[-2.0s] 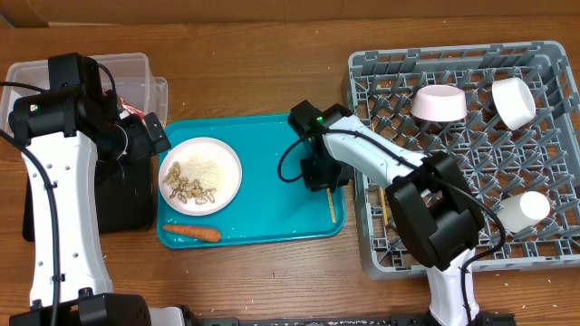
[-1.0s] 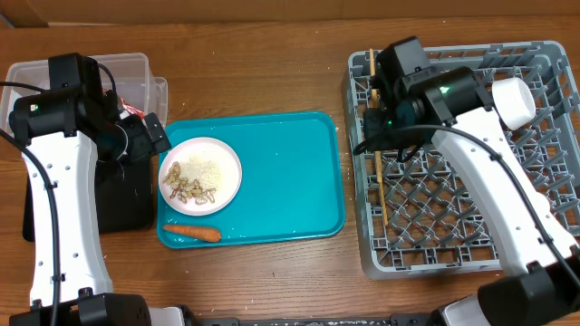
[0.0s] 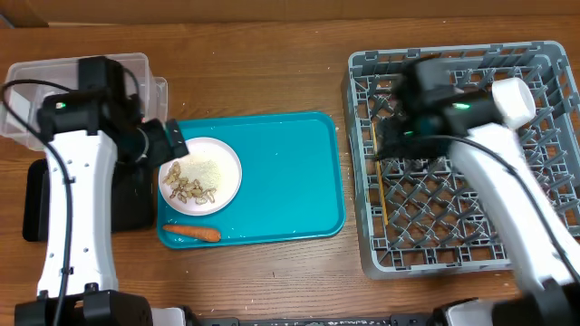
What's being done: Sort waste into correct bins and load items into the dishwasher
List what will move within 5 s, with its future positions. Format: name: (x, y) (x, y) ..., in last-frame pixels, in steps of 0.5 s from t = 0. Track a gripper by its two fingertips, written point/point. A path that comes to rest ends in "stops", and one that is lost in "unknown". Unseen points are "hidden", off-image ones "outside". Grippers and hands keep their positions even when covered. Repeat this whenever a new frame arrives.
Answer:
pale pink plate: (200, 176) (200, 176) (204, 176) (207, 176) (212, 175) (203, 175) (195, 173) (183, 169) (165, 167) (142, 167) (120, 169)
rice and peanut scraps: (194, 180) (194, 180) (197, 180) (201, 179) (205, 178) (197, 179) (189, 178) (177, 176) (160, 174) (138, 174) (117, 181)
robot's left gripper: (140, 172)/(186, 152) (202, 151)/(248, 146) (233, 164)/(273, 161) (243, 174)/(270, 171) (252, 174)/(252, 174) (242, 179)/(242, 179) (236, 172)/(236, 172) (231, 169)/(231, 169) (224, 165)/(225, 165) (181, 154)/(182, 154) (157, 153)/(157, 153)
robot's right gripper: (389, 143)/(409, 144) (461, 151)/(488, 162) (459, 151)/(486, 162) (457, 150)/(484, 162) (456, 155)/(482, 167) (455, 160)/(482, 171) stops

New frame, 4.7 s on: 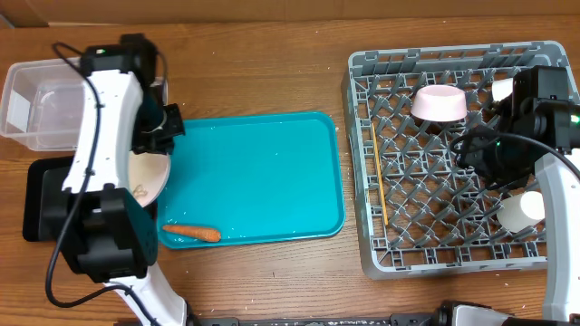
pale pink plate: (128, 169) (113, 168) (101, 166) (97, 162) (95, 158) (178, 127) (254, 148) (264, 159) (264, 164) (264, 164) (269, 159)
rice and peanut scraps: (123, 176) (111, 186) (103, 194) stops
robot's left gripper: (170, 154)/(170, 154) (138, 151)/(138, 151) (97, 143)/(97, 143) (89, 141)/(89, 140) (91, 140)/(91, 140) (186, 121)/(186, 121) (292, 148)/(293, 148) (286, 168)/(304, 172) (197, 127)/(249, 121) (148, 140)/(199, 122) (148, 140)/(199, 122)
robot's right gripper: (456, 161)/(483, 172) (457, 161)/(484, 172) (458, 161)/(485, 172) (458, 161)/(485, 172) (458, 161)/(485, 172) (458, 159)/(485, 170) (458, 159)/(485, 170) (447, 154)/(494, 173) (391, 135)/(433, 140) (290, 164)/(326, 156) (299, 177)/(315, 176)

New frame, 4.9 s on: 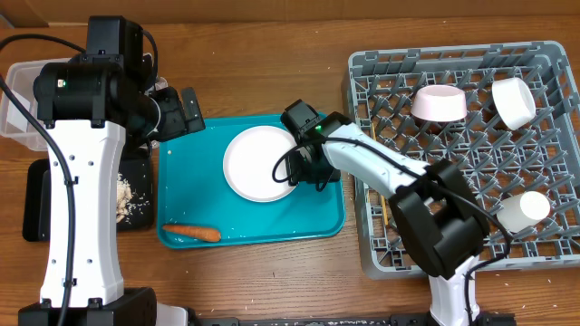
pale pink plate: (264, 164) (291, 140) (365, 86) (419, 77) (403, 100) (385, 110) (377, 114) stops
orange carrot: (193, 233) (193, 233) (193, 233) (193, 233) (193, 233) (193, 233) (193, 233) (193, 233) (193, 233) (195, 228) (199, 220)
robot's left gripper: (148, 140)/(199, 122) (149, 142)/(200, 124) (149, 141)/(200, 123) (149, 141)/(200, 123) (149, 141)/(200, 123) (149, 143)/(200, 125) (155, 157)/(205, 139) (166, 214)/(207, 186) (180, 239)/(211, 206) (185, 243)/(214, 210) (192, 227)/(201, 217)
robot's right gripper: (295, 179)/(320, 177) (319, 168)/(319, 168) (416, 77)/(416, 77) (464, 101)/(464, 101) (437, 125)/(437, 125) (357, 138)/(388, 141) (409, 109)/(457, 127) (476, 131)/(524, 159) (471, 133)/(519, 161) stops

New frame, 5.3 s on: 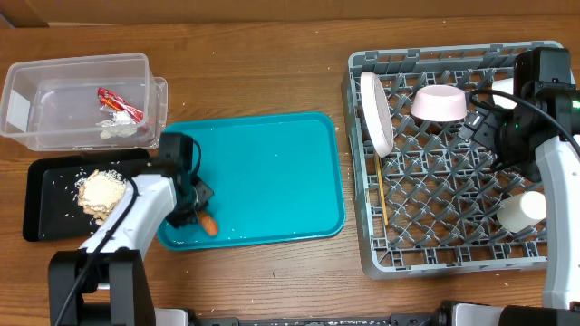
orange carrot: (201, 215) (152, 192) (110, 197) (113, 214) (112, 225) stops
robot's left gripper: (192, 209)/(195, 207) (135, 183)/(139, 179) (94, 200)/(97, 195) (100, 218)/(112, 197) (110, 144)/(148, 116) (161, 194)/(208, 181) (145, 213)/(197, 205) (144, 243)/(197, 236) stops
robot's right gripper: (470, 136)/(518, 164) (470, 136)/(518, 164) (470, 137)/(518, 164) (470, 137)/(518, 164) (417, 112)/(462, 124) (386, 143)/(432, 145) (414, 161)/(465, 160) (428, 195)/(481, 195) (428, 195)/(481, 195) (429, 197)/(481, 195) (425, 178)/(474, 175)

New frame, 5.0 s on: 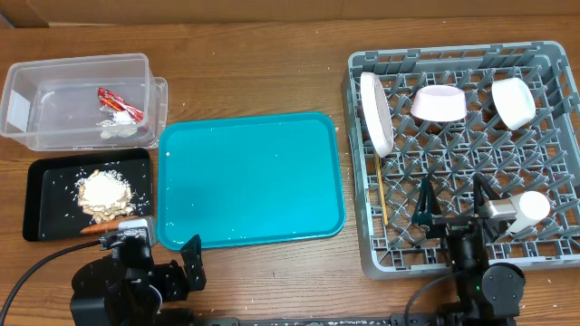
robot's left gripper: (145, 245)/(198, 238) (145, 245)/(198, 238) (145, 245)/(198, 238) (145, 245)/(198, 238) (160, 212)/(208, 210) (163, 191)/(212, 193) stops
robot's right gripper: (426, 178)/(475, 175) (414, 185)/(462, 180) stops

